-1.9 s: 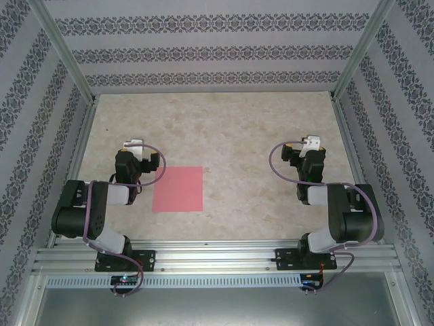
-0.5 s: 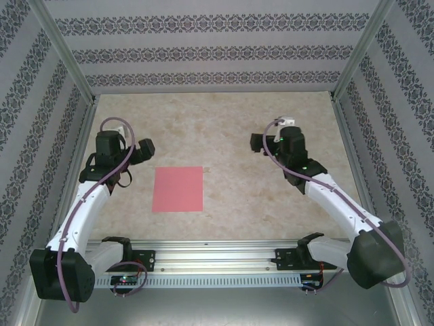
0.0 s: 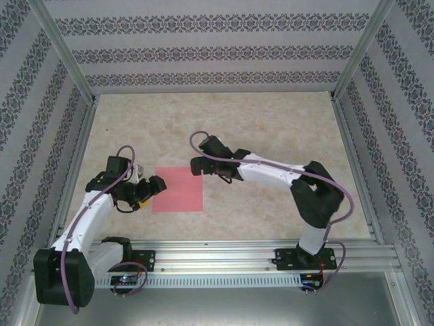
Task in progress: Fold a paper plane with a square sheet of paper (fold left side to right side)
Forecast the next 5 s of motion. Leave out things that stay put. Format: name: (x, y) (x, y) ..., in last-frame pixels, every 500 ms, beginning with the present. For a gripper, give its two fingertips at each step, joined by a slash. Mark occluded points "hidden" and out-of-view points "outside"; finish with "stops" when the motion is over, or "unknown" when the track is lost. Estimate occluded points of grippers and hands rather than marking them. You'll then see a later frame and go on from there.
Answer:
pink square paper: (178, 189) (178, 189) (179, 188) (179, 187) (177, 186) (182, 182) (193, 169) (204, 150) (215, 131) (216, 146) (213, 169)
robot's left gripper: (151, 201)/(165, 189) (158, 203)/(171, 191) (159, 205)/(172, 194) (159, 203)/(173, 192) (160, 203)/(173, 191) (154, 184)/(169, 175) (154, 153)/(168, 147) (168, 125)/(176, 125) (199, 124)/(201, 127) (204, 132)/(204, 132) (198, 168)/(199, 168)
robot's right gripper: (197, 166)/(218, 164) (184, 167)/(205, 164) (182, 173)/(202, 170) (179, 177)/(198, 174) (177, 181)/(190, 180) (180, 179)/(186, 179) (201, 151)/(205, 151) (222, 123)/(224, 123) (223, 120)/(224, 119) (237, 121)/(245, 123) (253, 145)/(265, 151)

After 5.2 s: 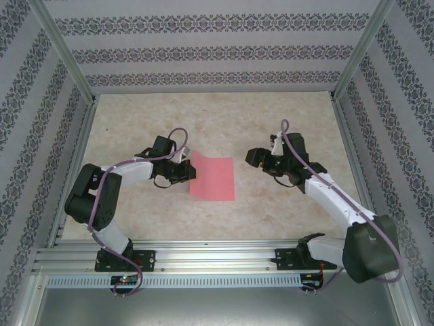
pink square paper: (212, 178) (212, 177) (217, 177) (218, 177) (219, 177) stops
robot's left gripper: (197, 177)/(197, 177) (194, 178)/(197, 177) (203, 175)/(211, 173) (208, 178)/(218, 176) (210, 175)/(219, 174) (210, 175)/(219, 174) (210, 175)/(219, 174) (210, 175)/(220, 173) (207, 172)/(218, 170) (204, 173)/(216, 170) (208, 175)/(219, 171)
robot's right gripper: (245, 157)/(256, 163) (225, 166)/(233, 170) (224, 169)/(231, 173) (226, 159)/(236, 166) (215, 160)/(223, 166) (216, 162)/(217, 163) (217, 163)/(217, 163) (219, 164)/(219, 164) (219, 164)/(219, 164) (227, 165)/(227, 166) (231, 170)/(231, 170)

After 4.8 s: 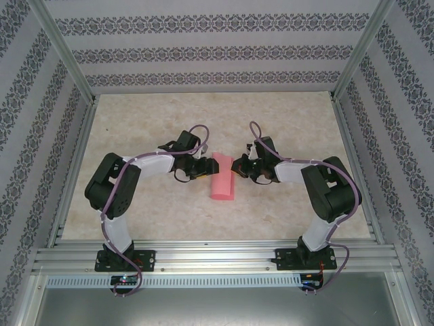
robot's right gripper: (230, 169)/(230, 169) (232, 170)/(232, 170) (232, 167)/(236, 170) (240, 160)/(248, 165) (241, 161)/(249, 166) (240, 161)/(249, 166) (240, 162)/(248, 168) (238, 164)/(247, 169) stops

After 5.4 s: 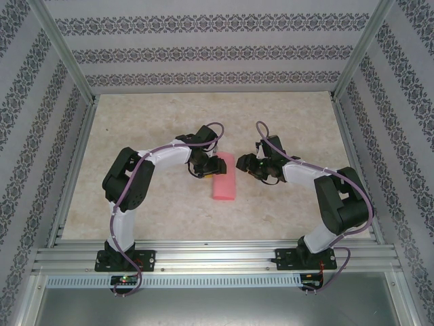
robot's left gripper: (211, 176)/(223, 174) (212, 176)/(223, 174) (212, 177)/(223, 175) (212, 177)/(223, 175) (212, 177)/(222, 175) (212, 177)/(223, 176) (212, 177)/(223, 176) (211, 177)/(223, 176) (212, 177)/(223, 176) (211, 177)/(223, 176) (211, 163)/(223, 161)
robot's right gripper: (237, 166)/(245, 171) (236, 166)/(245, 171) (237, 166)/(245, 171) (237, 167)/(245, 171) (236, 167)/(244, 171) (235, 167)/(243, 172) (234, 170)/(241, 173) (232, 171)/(235, 173) (229, 171)/(231, 172) stops

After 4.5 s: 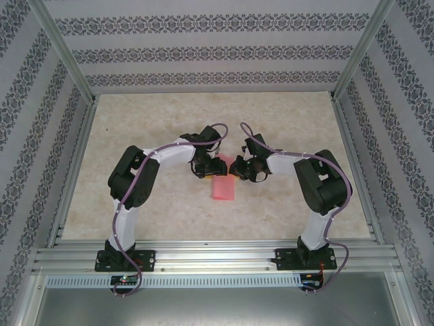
robot's left gripper: (211, 177)/(223, 176) (211, 163)/(223, 161) (218, 171)/(227, 169) (213, 180)/(221, 178) (211, 182)/(220, 180) (211, 182)/(220, 180) (211, 182)/(220, 180) (212, 182)/(220, 182) (214, 186)/(223, 187) (215, 190)/(224, 191) (219, 198)/(228, 200)
robot's right gripper: (229, 174)/(231, 175) (229, 174)/(230, 175) (229, 174)/(230, 175) (229, 174)/(230, 175) (228, 173)/(230, 175) (223, 164)/(225, 164) (219, 166)/(220, 167) (219, 168)/(221, 169) stops

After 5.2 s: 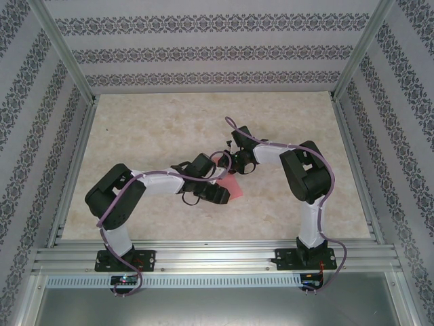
robot's left gripper: (219, 199)/(228, 201) (217, 194)/(226, 197) (218, 196)/(227, 197) (223, 197)/(231, 199) (220, 203)/(228, 206) (218, 193)/(227, 195) (220, 194)/(229, 195) (220, 194)/(229, 195) (220, 194)/(230, 195) (220, 194)/(230, 195) (224, 186)/(233, 187)
robot's right gripper: (218, 170)/(219, 171) (218, 170)/(219, 171) (217, 170)/(219, 171) (217, 170)/(219, 171) (217, 170)/(219, 171) (217, 170)/(219, 171) (217, 169)/(219, 170) (226, 150)/(230, 152) (239, 184)/(239, 184) (233, 189)/(233, 189) (236, 191)/(236, 191)

